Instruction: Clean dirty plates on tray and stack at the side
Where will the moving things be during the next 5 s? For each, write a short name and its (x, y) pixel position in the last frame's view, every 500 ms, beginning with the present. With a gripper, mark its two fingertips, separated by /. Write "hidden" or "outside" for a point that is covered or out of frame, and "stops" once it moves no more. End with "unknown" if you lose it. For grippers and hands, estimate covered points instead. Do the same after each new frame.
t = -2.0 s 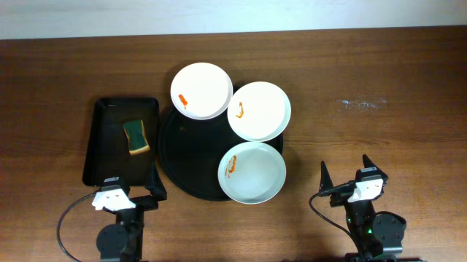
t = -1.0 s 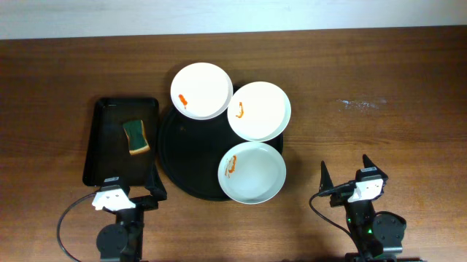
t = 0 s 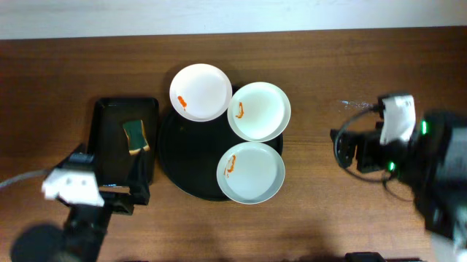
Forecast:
pale blue plate: (250, 172) (250, 172) (250, 172) (250, 172) (246, 172) (250, 167) (256, 162) (252, 164) (251, 164) (251, 162) (251, 159)
green and yellow sponge: (136, 137) hidden (136, 137) (136, 137) (136, 137) (136, 137) (136, 137) (135, 136) (132, 132) (129, 131) (123, 130)
robot's left gripper: (86, 144)/(140, 148) (121, 127)/(163, 130) (111, 129)/(152, 124) (113, 131)/(153, 125) (113, 131)/(153, 125) (113, 128)/(153, 122) (125, 142)/(150, 134) (128, 144)/(148, 137) (139, 141)/(139, 141) (132, 137)/(132, 137) (125, 130)/(126, 130)
robot's right gripper: (333, 131)/(374, 124) (299, 142)/(331, 145) (270, 181)/(294, 182) (264, 180)/(292, 188) (270, 182)/(275, 184) (287, 173)/(287, 173) (292, 165)/(292, 165) (284, 171)/(284, 171) (283, 170)/(283, 170) (282, 168)/(282, 168) (283, 160)/(283, 160)

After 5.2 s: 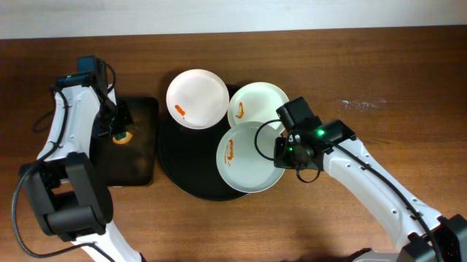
pale blue plate: (251, 157) (250, 161) (245, 163) (244, 166) (248, 167) (248, 167) (248, 167) (248, 167) (248, 167) (248, 167) (232, 169)
pale green plate: (259, 111) (259, 111) (259, 111) (259, 111) (257, 108) (257, 106) (258, 106) (258, 106) (258, 106) (258, 106) (264, 122)
pale pink plate: (198, 99) (198, 99) (198, 99) (198, 99) (197, 99) (195, 100) (194, 100) (194, 100) (194, 100) (194, 100) (209, 100)
green and yellow sponge: (121, 130) (136, 124) (204, 124) (224, 139) (242, 167) (242, 166) (239, 164) (237, 163) (235, 162) (230, 163) (208, 162)
robot's left gripper: (122, 132)/(123, 131) (139, 125)/(139, 125) (213, 128)/(213, 128) (227, 138)/(227, 138) (244, 170)/(245, 170) (244, 166)/(244, 166) (239, 165)/(240, 165) (238, 164)/(239, 164) (237, 168)/(237, 168) (233, 169)/(233, 169) (211, 169)/(212, 169)
robot's right gripper: (284, 159)/(284, 159) (280, 162)/(280, 162) (273, 167)/(273, 167) (276, 168)/(276, 168) (279, 171)/(279, 171) (279, 171)/(280, 171) (279, 171)/(280, 171) (280, 171)/(280, 171) (280, 172)/(280, 172) (280, 172)/(280, 172) (273, 172)/(273, 172)

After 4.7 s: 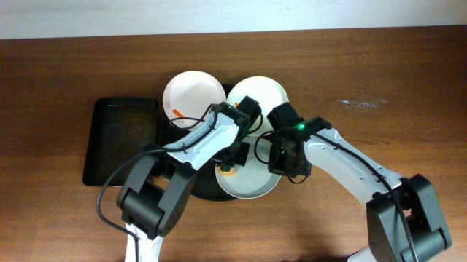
pale blue plate: (248, 167) (221, 170) (214, 167) (213, 166) (211, 166) (208, 167) (213, 171) stops
pale green plate: (258, 106) (269, 133) (271, 138) stops
pale pink plate: (194, 100) (220, 100) stops
green and yellow sponge: (228, 162) (195, 162) (177, 138) (167, 145) (166, 148) (166, 148) (166, 150) (163, 151) (165, 153) (176, 152) (196, 160)
robot's left gripper: (228, 168)/(228, 168) (190, 165)/(191, 165) (182, 134)/(183, 134) (151, 137)/(165, 135) (153, 141)/(166, 139) (153, 139)/(167, 137) (179, 139)/(188, 138) (158, 144)/(167, 143) (160, 146)/(176, 145) (174, 141)/(174, 141) (201, 152)/(201, 152)
robot's right gripper: (280, 172)/(280, 172) (277, 173)/(277, 173) (258, 162)/(280, 164) (235, 174)/(256, 174) (232, 176)/(248, 178) (237, 171)/(238, 171) (246, 167)/(246, 167) stops

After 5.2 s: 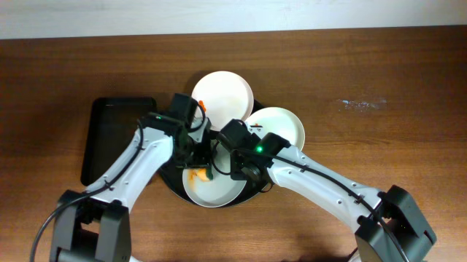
pale blue plate: (215, 173) (217, 176) (222, 172) (224, 171) (222, 169) (217, 167) (215, 165) (215, 162) (215, 157) (216, 157) (219, 159)
pale green plate: (273, 136) (273, 136) (285, 127) (297, 123) (300, 123) (301, 125) (302, 127) stops
pale pink plate: (223, 100) (223, 100) (223, 100) (223, 100) (226, 100) (231, 99) (234, 99) (239, 98) (247, 97) (246, 96) (243, 95)
green and yellow sponge: (200, 170) (204, 177) (209, 175) (209, 174) (207, 171) (203, 165) (198, 162) (195, 159) (187, 149) (158, 158) (145, 165)
round black tray: (216, 148) (218, 148) (219, 148) (220, 148) (219, 147) (219, 144) (218, 142) (220, 139) (224, 135) stops
robot's left gripper: (210, 165)/(210, 165) (212, 177)/(212, 177) (215, 172)/(215, 172) (214, 172)/(214, 172) (209, 169)/(209, 169) (206, 165)/(206, 165) (196, 162)/(196, 162) (197, 147)/(197, 147) (189, 124)/(189, 124) (143, 152)/(143, 152) (144, 157)/(144, 157)
robot's right gripper: (246, 169)/(247, 169) (247, 169)/(247, 169) (245, 170)/(246, 170) (249, 160)/(261, 161) (249, 163)/(249, 163) (247, 164)/(247, 164) (245, 164)/(246, 164) (245, 163)/(245, 163) (246, 163)/(246, 163) (238, 163)/(254, 162) (250, 155)/(250, 155)

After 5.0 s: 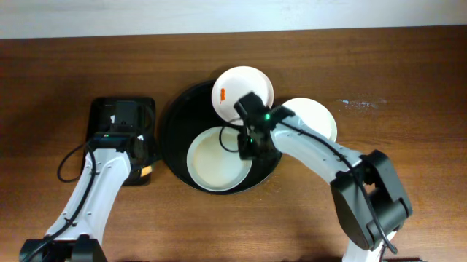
pale blue plate: (220, 159) (227, 136) (227, 127) (226, 120) (247, 99) (298, 79) (354, 101) (366, 106) stops
green and yellow sponge: (145, 165) (145, 165) (145, 165) (145, 165) (145, 165) (145, 165) (145, 164) (136, 154) (124, 143) (124, 142) (124, 146)
robot's left gripper: (145, 158)/(145, 158) (145, 158)/(145, 158) (145, 157)/(145, 157) (145, 157)/(145, 157) (145, 157)/(145, 157) (145, 157)/(145, 157) (145, 157)/(145, 157) (121, 137)/(121, 137) (119, 138)/(128, 131) (138, 123)/(142, 122) (130, 135)/(131, 135)
robot's right gripper: (251, 151)/(251, 151) (262, 116)/(262, 116) (247, 105)/(247, 105) (239, 104)/(239, 104) (238, 105)/(238, 105) (391, 77)/(392, 77) (395, 113)/(407, 122) (360, 91)/(377, 100) (335, 98)/(353, 104) (334, 101)/(357, 109) (334, 102)/(357, 109)

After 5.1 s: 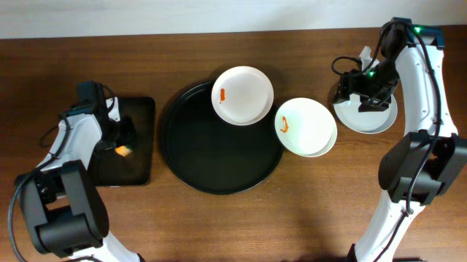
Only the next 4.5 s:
pale green plate: (306, 127) (306, 127) (306, 127) (306, 127) (306, 127) (306, 127) (306, 127) (304, 129) (286, 129) (253, 123)
green and yellow sponge: (124, 146) (119, 144) (113, 147) (106, 148) (106, 148) (114, 148) (117, 142) (115, 131) (115, 129) (131, 123)
robot's left gripper: (129, 139)/(129, 139) (110, 140)/(110, 140) (116, 143)/(116, 143) (99, 143)/(102, 141) (89, 150)/(115, 138) (109, 152)/(124, 144) (109, 137)/(111, 137) (117, 133)/(117, 133) (117, 133)/(117, 132) (130, 131)/(131, 131)
robot's right gripper: (334, 102)/(357, 109) (334, 102)/(357, 109) (334, 102)/(357, 109) (334, 102)/(357, 109) (334, 102)/(357, 109) (334, 102)/(357, 109) (334, 104)/(359, 110) (324, 139)/(342, 144) (323, 129)/(323, 129) (272, 121)/(272, 121)

